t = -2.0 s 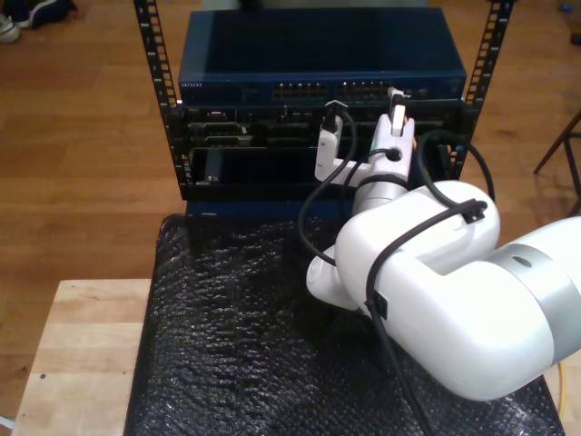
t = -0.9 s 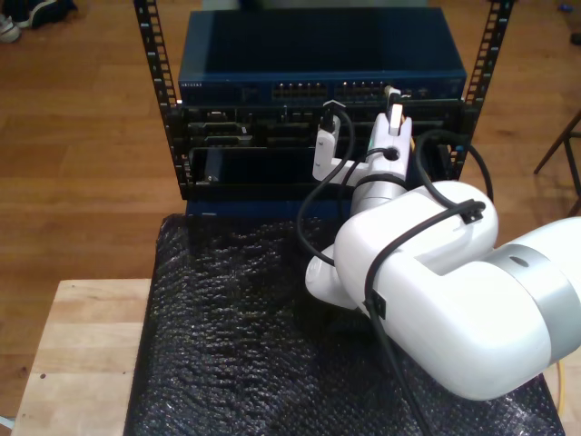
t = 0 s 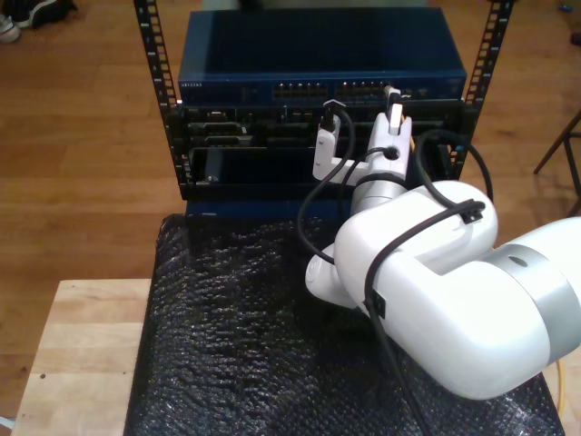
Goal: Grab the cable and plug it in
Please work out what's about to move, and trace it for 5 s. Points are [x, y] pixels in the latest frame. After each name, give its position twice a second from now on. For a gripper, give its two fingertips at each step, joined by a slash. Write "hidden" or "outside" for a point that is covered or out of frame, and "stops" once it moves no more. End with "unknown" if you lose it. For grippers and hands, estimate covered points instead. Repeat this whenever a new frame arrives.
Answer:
robot's right gripper: [397, 105]/[398, 99] [394, 102]/[395, 97] [393, 101]/[394, 96] [393, 103]/[394, 97] [397, 100]/[398, 95] [396, 100]/[397, 95] [392, 98]/[393, 93] [391, 98]/[392, 93] [386, 95]/[387, 90] [384, 97]/[385, 92] [380, 105]/[383, 89]

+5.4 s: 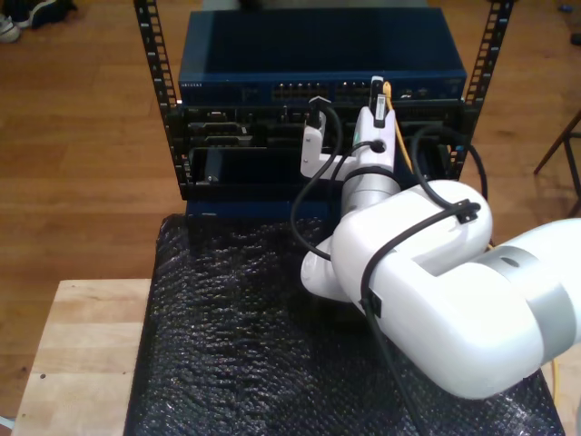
robot's right gripper: [377, 105]/[380, 88] [390, 109]/[394, 87] [416, 113]/[424, 73] [471, 146]/[471, 84] outside outside outside outside outside outside outside

